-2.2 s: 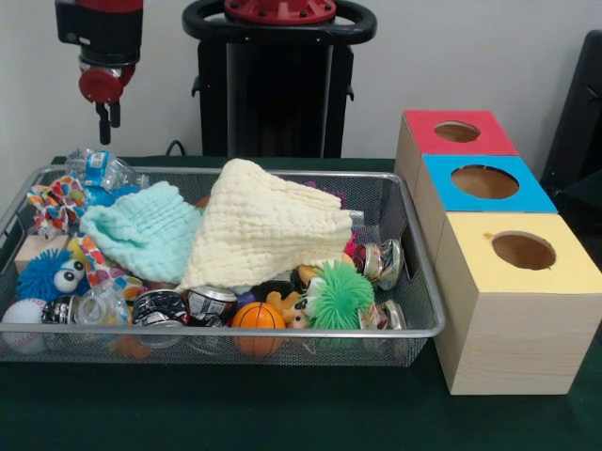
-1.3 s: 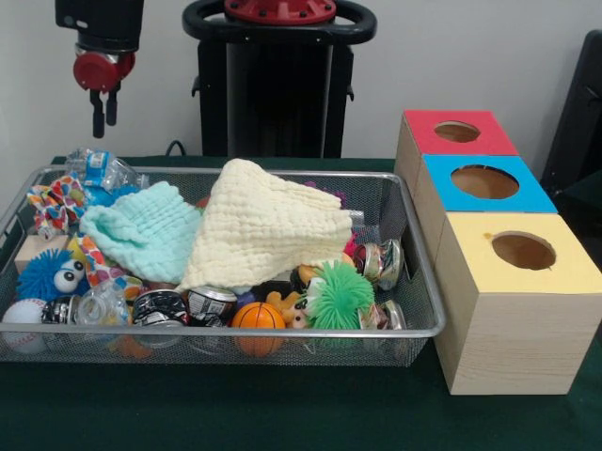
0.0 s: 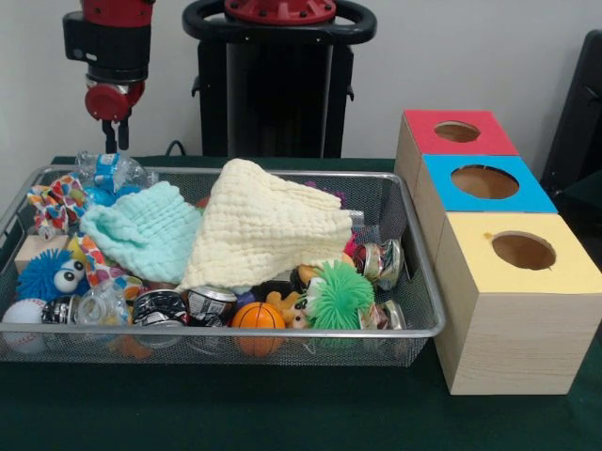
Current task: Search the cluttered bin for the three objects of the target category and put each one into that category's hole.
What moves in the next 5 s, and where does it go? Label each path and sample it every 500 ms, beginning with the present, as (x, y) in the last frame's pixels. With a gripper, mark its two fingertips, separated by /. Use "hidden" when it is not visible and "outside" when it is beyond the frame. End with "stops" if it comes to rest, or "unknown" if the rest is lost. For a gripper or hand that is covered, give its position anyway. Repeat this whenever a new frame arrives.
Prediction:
gripper: (125, 151)/(118, 163) (123, 152)/(116, 164) (90, 136)/(78, 146) (85, 128)/(72, 137) (122, 142)/(115, 153) (128, 147)/(122, 158) (121, 147)/(114, 158) (122, 150)/(115, 161) (124, 154)/(117, 165) (128, 161)/(126, 171) (130, 162)/(130, 174)

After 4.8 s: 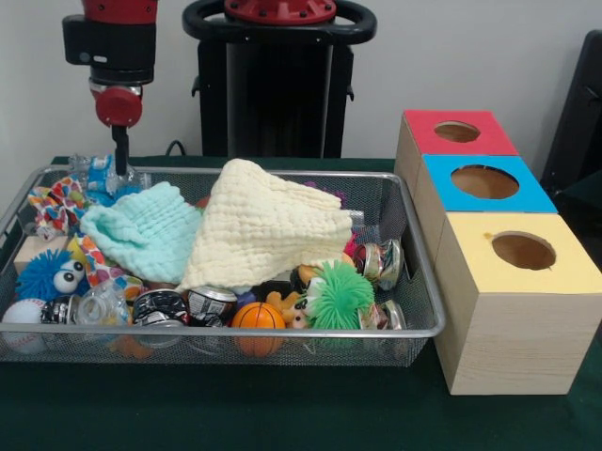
crushed plastic bottle with blue label: (106, 175) (111, 176) (111, 176) (108, 174) (93, 166) (82, 164) (77, 163) (80, 163) (80, 163) (69, 163) (52, 162)
gripper: (127, 161)/(127, 172) (137, 169)/(138, 181) (137, 170)/(138, 182) (131, 169)/(131, 181) (114, 167)/(112, 179) (101, 164)/(97, 176) (99, 165)/(94, 176) (102, 165)/(97, 177) (102, 165)/(98, 177) (95, 163)/(90, 174) (86, 167)/(86, 167)

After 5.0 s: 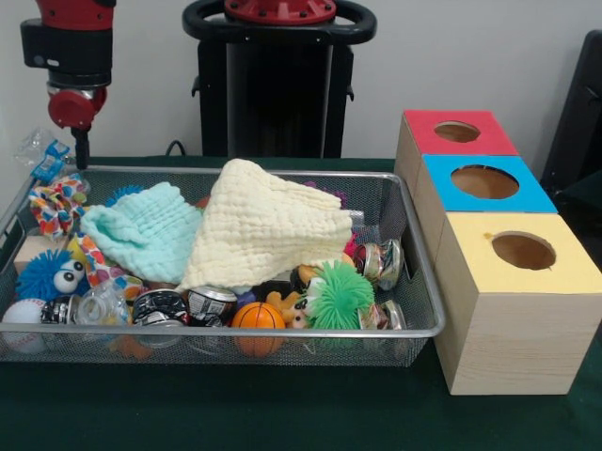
crushed plastic bottle with blue label: (52, 162) (52, 162) (49, 163) (51, 165) (46, 165) (33, 163) (16, 167) (8, 172) (5, 172) (3, 117) (11, 56)
gripper: (86, 167)/(86, 167) (85, 167)/(85, 167) (77, 162)/(76, 164) (75, 155)/(69, 166) (70, 154)/(64, 164) (47, 150)/(37, 160) (27, 157)/(16, 167) (14, 167)/(10, 171) (10, 169)/(6, 173) outside (11, 42)/(3, 43)

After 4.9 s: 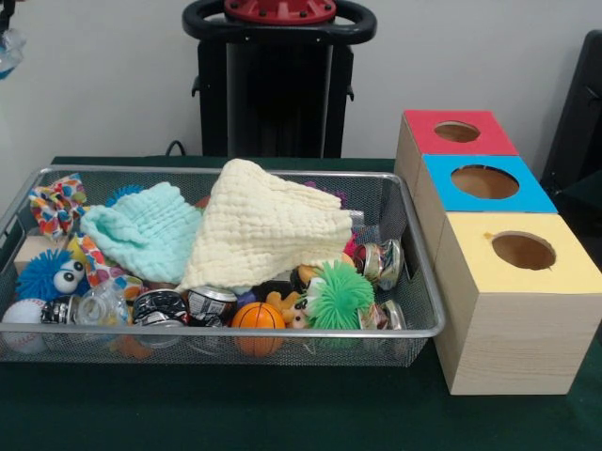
crushed plastic bottle with blue label: (2, 56) (47, 54) (128, 67) (196, 75) (262, 78) (327, 101) (384, 140) (406, 142) (415, 134) (430, 130) (469, 134)
gripper: (13, 42)/(4, 43) (86, 50)/(82, 52) (156, 62)/(156, 66) (218, 66)/(219, 70) (288, 70)/(289, 74) (346, 102)/(347, 106) (406, 138)/(407, 142) (415, 130)/(413, 134) (426, 126)/(424, 129) (447, 126)/(444, 129) (489, 136)/(487, 138)

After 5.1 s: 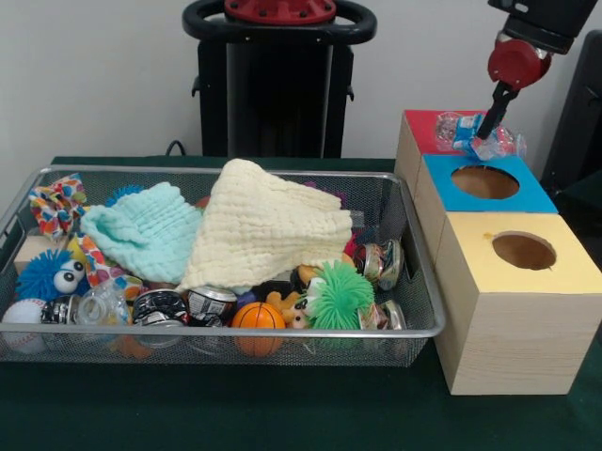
crushed plastic bottle with blue label: (478, 135) (464, 149) (420, 159) (459, 165) (501, 169) (514, 173) (511, 181) (497, 179) (481, 173) stops
gripper: (488, 135)/(486, 138) (476, 149)/(472, 151) (431, 160)/(425, 162) (460, 167)/(457, 169) (521, 168)/(519, 170) (526, 175)/(523, 177) (524, 184)/(522, 186) (509, 179)/(506, 180) (490, 173)/(486, 175) stops

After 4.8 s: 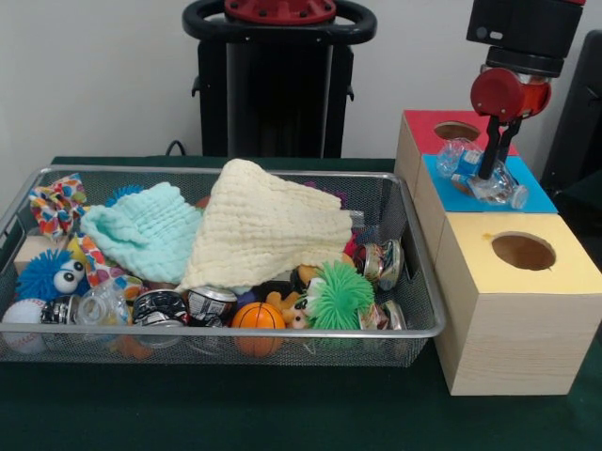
crushed plastic bottle with blue label: (480, 173) (480, 173) (480, 173) (480, 173) (473, 166) (466, 156) (478, 177) (480, 188) (479, 199) stops
gripper: (491, 176)/(488, 177) (491, 177)/(488, 178) (491, 176)/(487, 178) (490, 176)/(486, 177) (488, 172)/(483, 173) (474, 156)/(469, 157) (488, 188)/(484, 189) (489, 200)/(486, 200) (479, 225)/(477, 226) (479, 225)/(477, 225) (472, 223)/(469, 223)

